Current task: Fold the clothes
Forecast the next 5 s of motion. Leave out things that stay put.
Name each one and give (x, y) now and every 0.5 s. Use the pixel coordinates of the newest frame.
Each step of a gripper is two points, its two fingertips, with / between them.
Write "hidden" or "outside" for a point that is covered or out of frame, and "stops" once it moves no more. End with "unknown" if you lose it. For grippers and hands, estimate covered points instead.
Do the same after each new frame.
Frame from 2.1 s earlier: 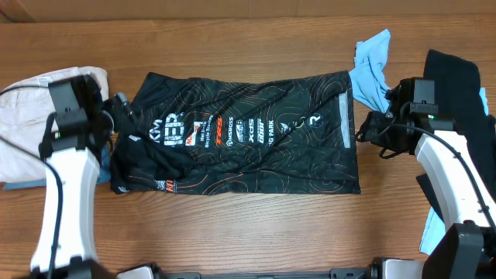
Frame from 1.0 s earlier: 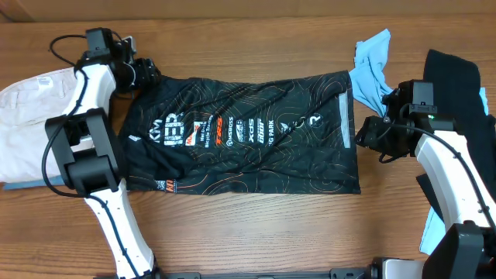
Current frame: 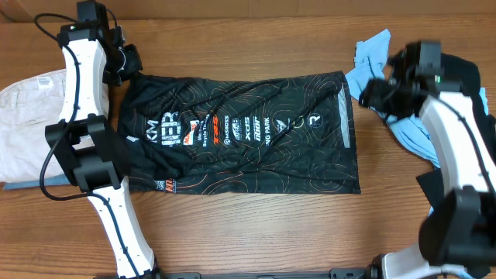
black printed jersey: (239, 135) (239, 135) (239, 135) (239, 135) (239, 135) (239, 134) (239, 132) (239, 142) (242, 152) stops
robot's left gripper: (137, 75)/(137, 75) (133, 80)/(133, 80) (135, 79)/(135, 79) (135, 80)/(135, 79) (135, 79)/(135, 79) (134, 77)/(134, 77) (123, 78)/(123, 78) (119, 103)/(119, 103) (125, 131)/(125, 131) (127, 152)/(127, 152) (128, 156)/(128, 156)
robot's right gripper: (360, 95)/(380, 101) (336, 77)/(353, 80) (321, 76)/(338, 77) (327, 64)/(344, 65) (330, 74)/(342, 75) (344, 69)/(344, 69) (365, 78)/(365, 79) (372, 107)/(373, 107) (372, 111)/(372, 111) (370, 145)/(370, 145) (366, 161)/(366, 161)

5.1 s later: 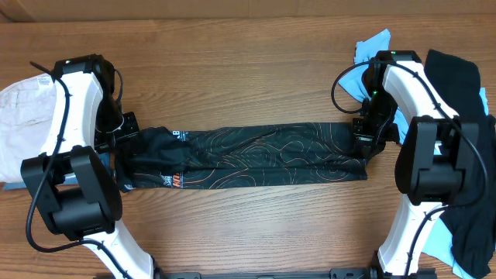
black printed jersey: (241, 156) (241, 156) (241, 156) (241, 156) (247, 154) (276, 152) (262, 153) (255, 153) stops
robot's left gripper: (128, 156)/(128, 156) (119, 163)/(129, 159) (119, 158)/(129, 155) (119, 158)/(129, 155) (120, 155)/(128, 152) (122, 151)/(130, 148) stops
robot's right gripper: (366, 161)/(366, 161) (362, 161)/(372, 162) (359, 155)/(375, 158) (344, 160)/(361, 164) (347, 156)/(348, 156) (397, 144)/(397, 144) (347, 131)/(347, 131) (310, 140)/(310, 140) (300, 142)/(302, 142) (296, 147)/(298, 146) (286, 146)/(296, 141)

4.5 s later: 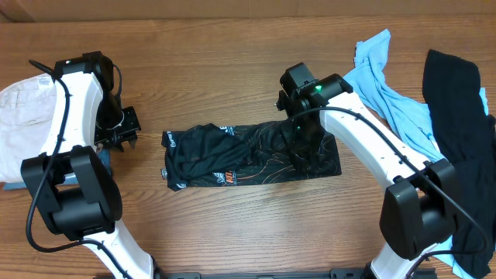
robot's left gripper: (124, 151)/(133, 147) (124, 151)/(133, 147) (123, 151)/(135, 147) (123, 150)/(134, 145) (124, 149)/(135, 145) (124, 149)/(135, 145) (137, 146)/(153, 140) (174, 152)/(191, 150) (172, 160)/(190, 157) (157, 151)/(180, 146) (169, 166)/(188, 162)
robot's right gripper: (296, 147)/(297, 146) (288, 145)/(298, 140) (293, 144)/(303, 139) (291, 153)/(301, 149) (267, 140)/(276, 136) (279, 138)/(290, 134) (320, 134)/(335, 132) (363, 122)/(380, 124) stops

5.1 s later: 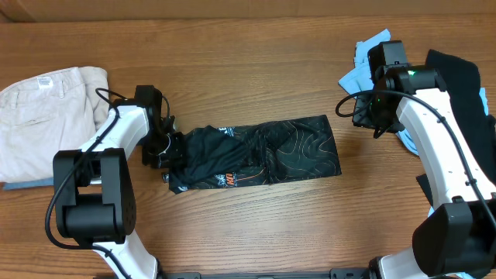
black printed jersey: (253, 153) (208, 149) (188, 147) (190, 147) (198, 150) (203, 151) stops
robot's left gripper: (174, 166)/(185, 164) (158, 157)/(158, 157) (118, 120)/(118, 120) (174, 128)/(175, 128) (202, 142)/(203, 142) (224, 142)/(226, 142) (209, 140)/(211, 140) (149, 121)/(158, 119) (151, 128)/(162, 126) (157, 137)/(169, 134) (160, 140)/(172, 137)
robot's right gripper: (362, 122)/(379, 125) (362, 122)/(379, 125) (362, 123)/(379, 126) (362, 125)/(379, 127) (362, 126)/(379, 128) (361, 126)/(379, 128) (350, 126)/(367, 128) (266, 136)/(281, 130) (205, 167)/(219, 157) (197, 179)/(208, 170) (197, 175)/(203, 170)

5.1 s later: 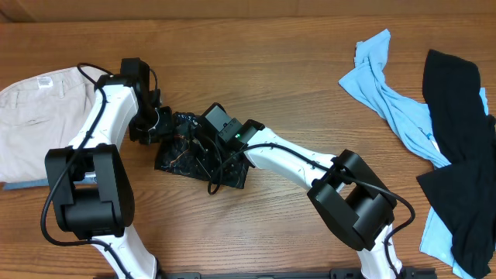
black printed jersey: (205, 151) (208, 153) (223, 155) (223, 155) (223, 155) (226, 153) (229, 150) (231, 149) (229, 150) (226, 151) (222, 155)
robot's left gripper: (160, 141)/(172, 138) (160, 143)/(173, 140) (166, 158)/(176, 155) (167, 163)/(174, 161) (170, 147)/(177, 145) (191, 138)/(200, 137) (192, 147)/(199, 146) (192, 146)/(199, 145) (184, 152)/(192, 151) (177, 115)/(197, 113) (178, 147)/(196, 146)
robot's right gripper: (197, 173)/(202, 169) (220, 183)/(220, 183) (242, 178)/(243, 177) (239, 166)/(250, 160) (226, 166)/(237, 159) (230, 164)/(230, 163) (253, 140)/(253, 140) (276, 147)/(283, 145) (275, 144)/(285, 140) (243, 152)/(251, 148) (247, 166)/(255, 162)

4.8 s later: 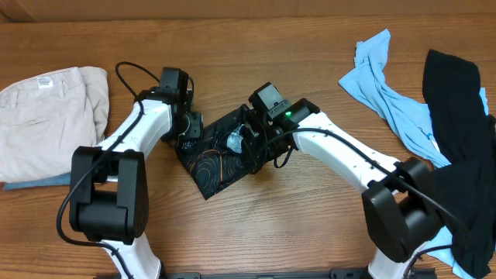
black printed jersey: (223, 152) (221, 159) (220, 163) (220, 164) (220, 164) (181, 151) (142, 138) (102, 126) (82, 127) (62, 129) (54, 130)
robot's left gripper: (179, 137)/(198, 135) (179, 164)/(190, 163) (175, 158)/(191, 155) (188, 120)/(215, 121) (209, 125)/(225, 126) (205, 131)/(206, 131) (137, 95)/(138, 95) (72, 92)/(73, 92) (23, 93)/(24, 93) (7, 111)/(8, 111) (1, 124)/(13, 116)
robot's right gripper: (244, 163)/(252, 159) (262, 159)/(271, 158) (270, 154)/(280, 152) (270, 155)/(280, 153) (271, 156)/(281, 155) (280, 158)/(291, 156) (294, 133)/(306, 131) (296, 135)/(308, 133) stops

